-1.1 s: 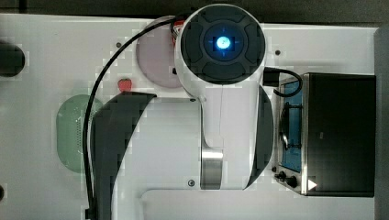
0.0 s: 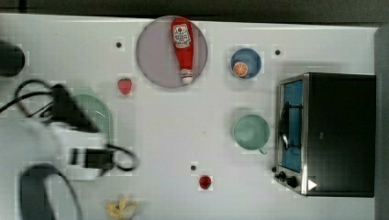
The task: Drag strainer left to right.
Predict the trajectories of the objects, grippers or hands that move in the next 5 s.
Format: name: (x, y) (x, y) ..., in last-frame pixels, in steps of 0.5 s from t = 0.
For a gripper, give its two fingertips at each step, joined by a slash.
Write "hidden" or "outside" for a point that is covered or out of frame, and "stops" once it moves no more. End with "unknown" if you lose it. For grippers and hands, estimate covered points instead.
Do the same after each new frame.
green oval strainer: (84, 132) (84, 132) (84, 132) (97, 132) (91, 132) (91, 132) (109, 131) (130, 129) (151, 130) (169, 130) (187, 129)
gripper: (102, 154)/(77, 122) (65, 171)/(56, 141) (79, 156)/(76, 128) (108, 150)/(110, 125) (104, 148)/(105, 124) (109, 145)/(109, 120) (132, 147)/(133, 123) (151, 141)/(152, 117) (167, 143)/(167, 118) (188, 142)/(188, 118) (204, 141)/(203, 117)

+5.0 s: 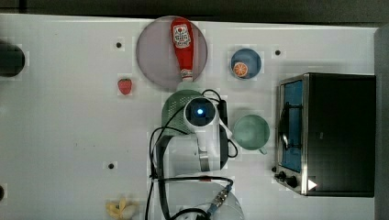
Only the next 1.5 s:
green oval strainer: (188, 129) (201, 130) (205, 130) (205, 130)
gripper: (206, 142)/(205, 118) (218, 143)/(218, 119) (226, 143)/(223, 118) (230, 140)/(217, 108)

